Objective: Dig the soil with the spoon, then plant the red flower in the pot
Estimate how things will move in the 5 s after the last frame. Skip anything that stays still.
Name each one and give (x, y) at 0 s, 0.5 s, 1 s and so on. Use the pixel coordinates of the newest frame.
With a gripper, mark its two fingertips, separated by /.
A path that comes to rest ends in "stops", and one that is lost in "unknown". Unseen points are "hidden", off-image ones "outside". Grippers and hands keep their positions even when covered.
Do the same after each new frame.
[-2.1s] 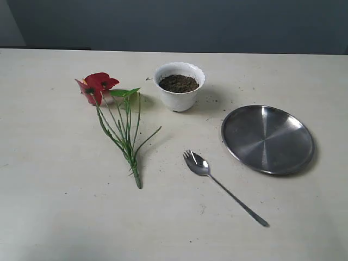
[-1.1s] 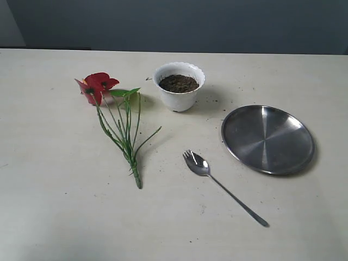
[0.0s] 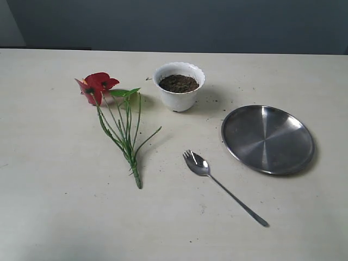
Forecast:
black robot gripper: outside outside outside outside outside (279, 69)/(285, 63) (253, 104)/(260, 97) (239, 135)/(246, 129) (228, 164)/(236, 158) (223, 176)/(232, 170) (220, 178)/(229, 171)

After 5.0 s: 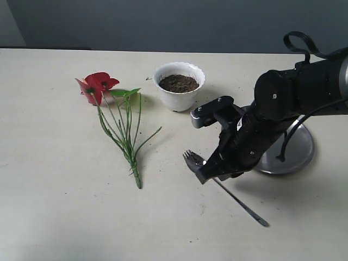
black robot gripper: (220, 178)/(229, 171) (210, 175)/(220, 167) (211, 179)/(221, 172) (213, 184)/(223, 177) (215, 188)/(226, 182) (218, 192)/(228, 185) (220, 190)/(229, 183) (220, 191)/(228, 184) (219, 192)/(226, 186) (220, 191)/(224, 188) (222, 184)/(226, 181)

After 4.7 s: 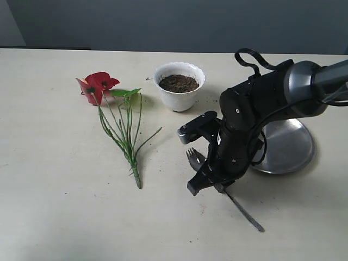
long metal spork spoon: (221, 187) (225, 175) (229, 146) (251, 95) (237, 62) (226, 53) (221, 48) (221, 39) (220, 33) (216, 43) (208, 44)
black robot gripper: (220, 191)/(224, 188) (223, 179)/(227, 176) (230, 150)/(234, 147) (252, 98)/(253, 94) (239, 64)/(239, 60) (229, 56)/(229, 51) (224, 50)/(223, 45) (224, 41)/(223, 37) (224, 34)/(222, 30) (219, 43)/(216, 40) (211, 44)/(207, 42)

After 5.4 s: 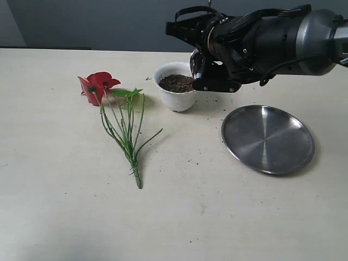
long metal spork spoon: (202, 41) (213, 39) (202, 26) (185, 27) (182, 43) (180, 51) (178, 54) (177, 55) (176, 57) (176, 58) (177, 53)
black robot gripper: (204, 42)/(200, 41) (215, 40)/(210, 39) (204, 27)/(200, 26) (188, 27)/(183, 26) (184, 43)/(180, 42) (182, 51)/(178, 51) (180, 54)/(177, 54) (179, 55)/(176, 55) (179, 57)/(175, 57) (178, 58)/(174, 58) (179, 52)/(175, 52)

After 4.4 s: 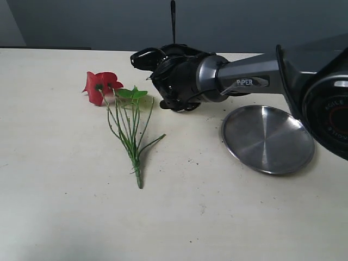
long metal spork spoon: (176, 59) (176, 54) (177, 49) (182, 46) (183, 48) (180, 49) (180, 54) (181, 56) (183, 55) (184, 50) (184, 44)
black robot gripper: (178, 59)/(174, 59) (179, 54)/(175, 54) (179, 48)/(175, 48) (184, 45)/(180, 45) (185, 47)/(181, 47) (182, 49)/(178, 49) (182, 54)/(178, 53) (183, 56)/(179, 55) (186, 55)/(182, 55) (186, 49)/(182, 49) (186, 44)/(182, 43)

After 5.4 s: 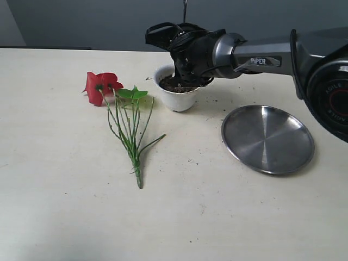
long metal spork spoon: (181, 46) (180, 54) (182, 59) (183, 56) (183, 51) (184, 48) (184, 51) (182, 57) (183, 61) (185, 58) (185, 52)
white pot with soil: (179, 86) (179, 86) (181, 88) (182, 88) (182, 88) (182, 88) (182, 88) (182, 88) (183, 90) stops
black robot gripper: (183, 46)/(179, 46) (182, 54)/(178, 53) (185, 59)/(181, 59) (185, 56)/(181, 55) (186, 51)/(182, 51) (187, 48)/(183, 48) (186, 51)/(182, 50) (184, 57)/(180, 56) (185, 61)/(181, 60) (187, 58)/(183, 58) (187, 52)/(183, 52)

